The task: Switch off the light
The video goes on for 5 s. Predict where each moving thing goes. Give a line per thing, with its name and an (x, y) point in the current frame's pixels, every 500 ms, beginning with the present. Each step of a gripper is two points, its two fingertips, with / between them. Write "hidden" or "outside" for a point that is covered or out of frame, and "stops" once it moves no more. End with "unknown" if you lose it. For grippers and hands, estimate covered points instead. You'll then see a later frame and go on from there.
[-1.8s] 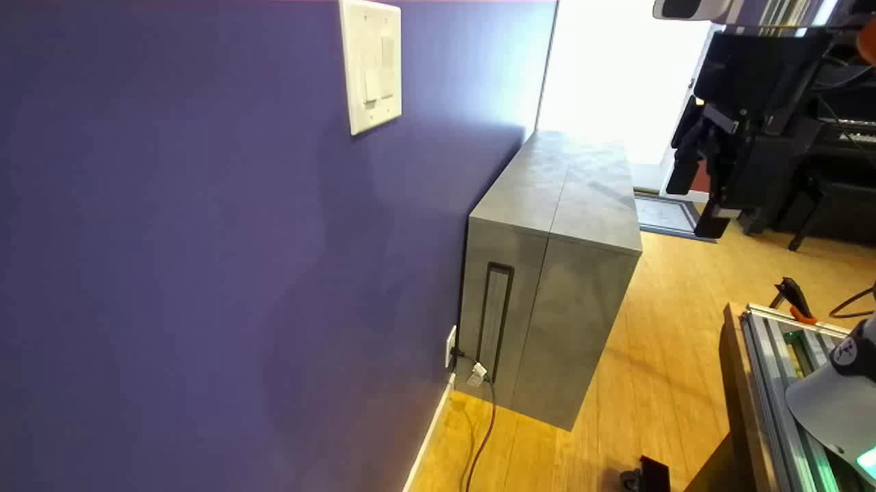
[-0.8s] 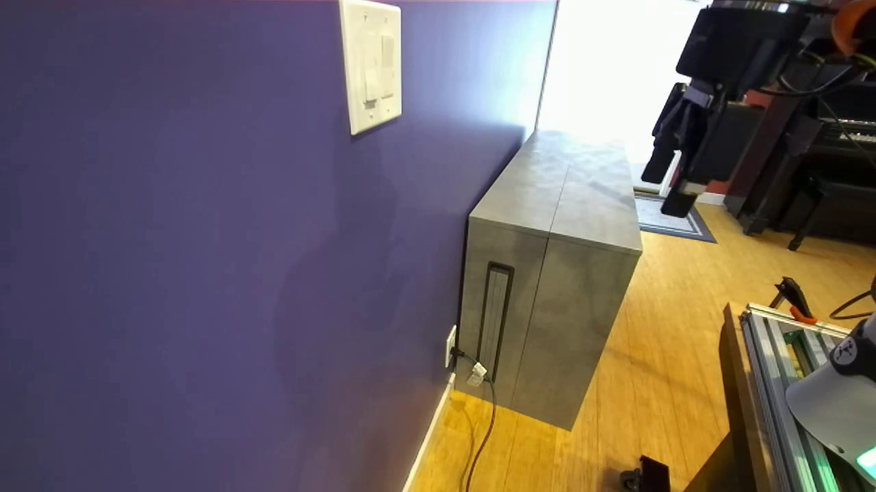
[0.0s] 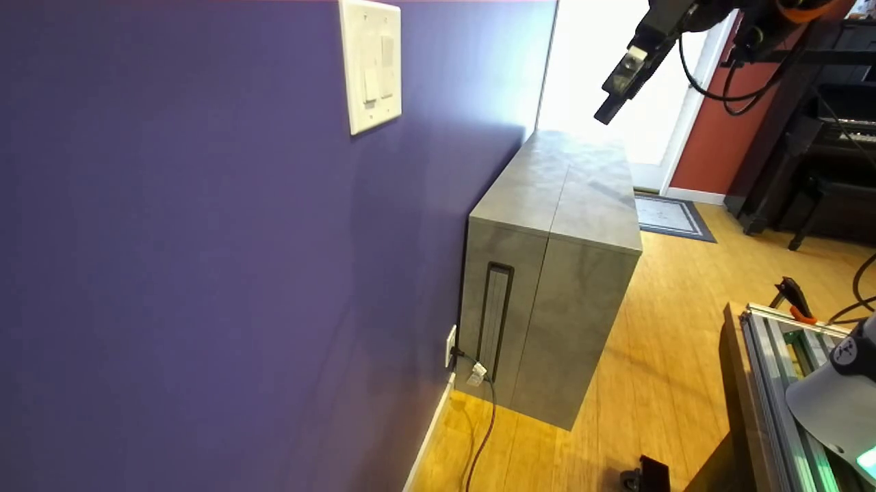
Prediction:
gripper: (600, 121)/(609, 96) (576, 94)/(588, 36) (573, 97)/(583, 33) (523, 85)/outside (473, 85)/outside (447, 103)/(422, 23) (426, 111)/(398, 33) (417, 123)/(387, 49) (411, 125)/(381, 50) stops

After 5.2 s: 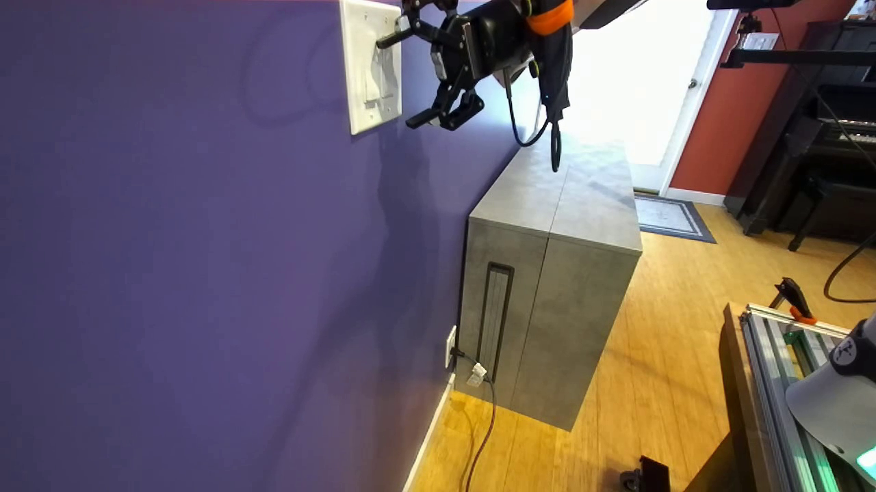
gripper: (408, 125)/(380, 51) (407, 132)/(377, 57) (406, 133)/(376, 58) (406, 132)/(377, 58) (406, 132)/(377, 58) (407, 132)/(378, 58) (408, 132)/(380, 59) (409, 135)/(380, 63) (409, 142)/(380, 71) stops

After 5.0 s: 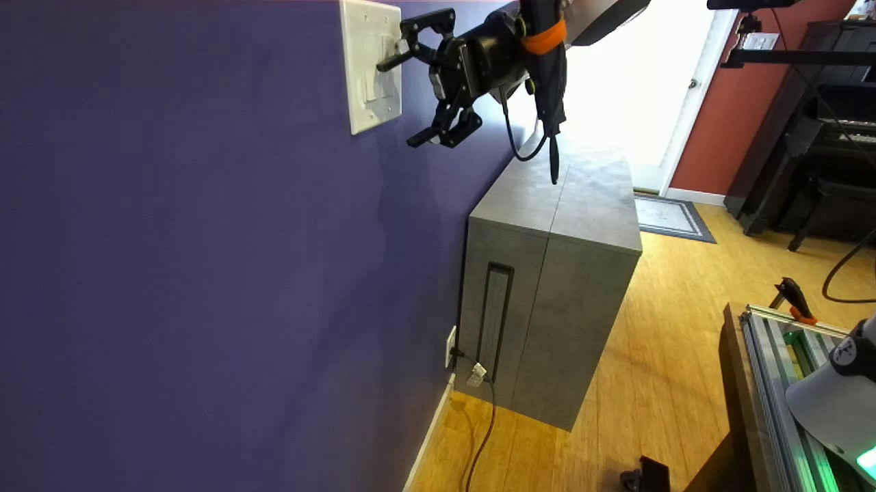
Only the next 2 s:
gripper: (410, 145)/(380, 75) (410, 142)/(380, 71) (466, 124)/(437, 59) (593, 66)/(570, 19) (698, 36)/(684, 32)

